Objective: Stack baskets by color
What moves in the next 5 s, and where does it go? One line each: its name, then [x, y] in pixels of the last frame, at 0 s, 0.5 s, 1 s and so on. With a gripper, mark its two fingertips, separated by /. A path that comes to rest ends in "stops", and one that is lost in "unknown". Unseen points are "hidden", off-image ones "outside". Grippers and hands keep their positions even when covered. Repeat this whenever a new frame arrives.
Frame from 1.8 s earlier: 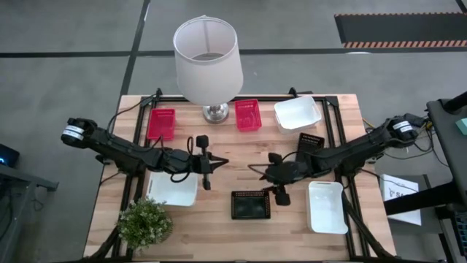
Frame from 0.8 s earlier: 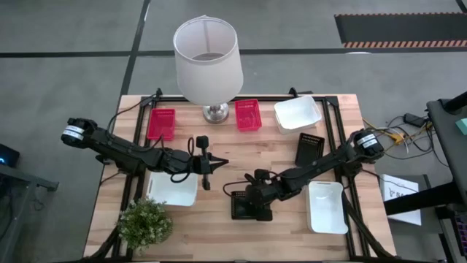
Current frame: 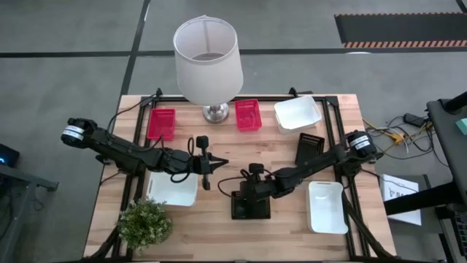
black plastic basket: [250, 205] [251, 204] [257, 193] [271, 168] [290, 150] [307, 142] [312, 142] [311, 145] [311, 148] stops
robot's right gripper: [244, 193]/[244, 186] [244, 191]/[244, 190] [252, 185]/[252, 185] [278, 151]/[278, 151] [303, 139]/[303, 139] [319, 135]/[319, 135] [324, 138]/[324, 138] [324, 142]/[325, 142] [321, 143]/[327, 143] [322, 142]/[328, 142] [319, 144]/[319, 144]

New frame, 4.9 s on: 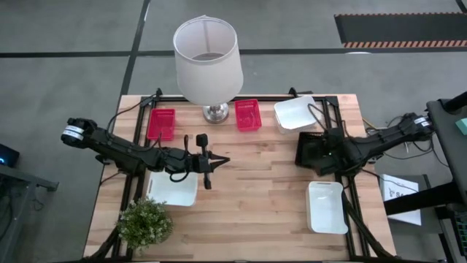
robot's left gripper: [230, 159]/[230, 159] [230, 158]/[230, 158] [230, 158]/[230, 158] [230, 158]/[230, 158] [230, 158]/[230, 158] [230, 159]/[230, 159] [238, 164]/[238, 164] [252, 157]/[252, 157] [253, 163]/[253, 163] stops
robot's right gripper: [321, 143]/[321, 143] [321, 149]/[321, 149] [320, 152]/[320, 152] [320, 152]/[320, 152] [285, 158]/[285, 158] [275, 168]/[275, 168] [273, 170]/[273, 170] [288, 155]/[288, 155] [295, 148]/[295, 147] [291, 151]/[292, 145] [284, 161]/[286, 155]

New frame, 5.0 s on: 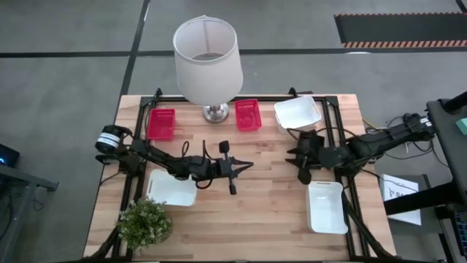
white plastic basket: [327, 207] [327, 207] [327, 207] [324, 207] [317, 206] [311, 203] [306, 201] [302, 198] [300, 197] [298, 195] [290, 149]
robot's left gripper: [253, 164]/[253, 164] [251, 163]/[251, 163] [250, 163]/[250, 163] [250, 163]/[250, 163] [250, 163]/[250, 163] [250, 163]/[250, 163] [251, 162]/[251, 162] [251, 161]/[251, 161] [251, 161]/[251, 161] [250, 160]/[250, 160] [230, 148]/[230, 148]
robot's right gripper: [284, 161]/[286, 155] [302, 182]/[302, 176] [322, 202]/[321, 198] [330, 215]/[330, 215] [301, 200]/[301, 200] [297, 194]/[297, 193] [317, 217]/[312, 208] [315, 216]/[309, 209] [306, 215]/[306, 214] [303, 213]/[303, 213] [296, 179]/[296, 179]

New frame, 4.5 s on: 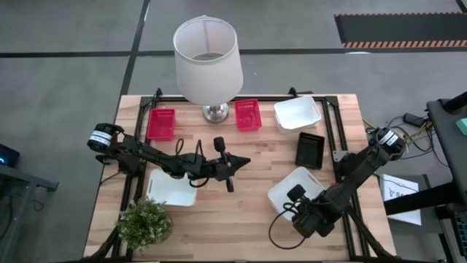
white plastic basket: [298, 195] [290, 149] [282, 103] [297, 100] [299, 106] [299, 108] [299, 111] stops
robot's left gripper: [250, 160]/[250, 160] [230, 148]/[230, 148] [214, 142]/[214, 142] [206, 137]/[206, 137] [206, 137]/[206, 137] [206, 137]/[206, 137] [206, 137]/[206, 137] [206, 137]/[206, 137] [206, 137]/[206, 137] [215, 145]/[215, 145] [234, 153]/[234, 153]
robot's right gripper: [303, 213]/[303, 213] [296, 179]/[296, 179] [282, 121]/[282, 121] [298, 116]/[298, 116] [302, 119]/[302, 119] [300, 120]/[300, 120] [301, 125]/[301, 125] [299, 124]/[298, 120] [293, 120]/[293, 117] [279, 132]/[279, 132] [277, 137]/[277, 137]

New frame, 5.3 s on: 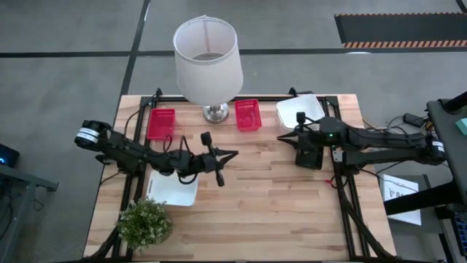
red plastic basket: [247, 115] [247, 115] [247, 115] [247, 115] [247, 115] [245, 117] [243, 119] [237, 126] [215, 132] [189, 133] [174, 126]
robot's left gripper: [238, 152]/[238, 152] [245, 143]/[245, 143] [253, 133]/[253, 133] [254, 129]/[255, 131] [252, 123]/[255, 131] [252, 124]/[255, 131] [250, 129]/[251, 132] [244, 144]/[244, 144] [217, 155]/[217, 155] [192, 153]/[192, 153] [184, 142]/[184, 142]
robot's right gripper: [277, 138]/[277, 138] [287, 135]/[287, 134] stops

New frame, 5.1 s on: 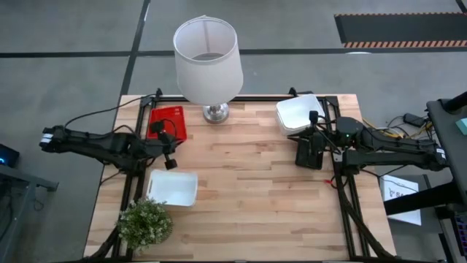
red plastic basket: [171, 124] [166, 123] [161, 121] [159, 121] [158, 122] [158, 125] [158, 127] [158, 127] [158, 127] [163, 125] [169, 123]
robot's left gripper: [183, 140]/[183, 140] [183, 140]/[183, 140] [178, 127]/[178, 127] [177, 129]/[177, 129] [174, 130]/[175, 132] [175, 132]/[177, 134] [174, 131]/[176, 134] [175, 132]/[176, 134] [175, 132]/[177, 135] [179, 135]/[181, 137] [179, 134]/[180, 137]

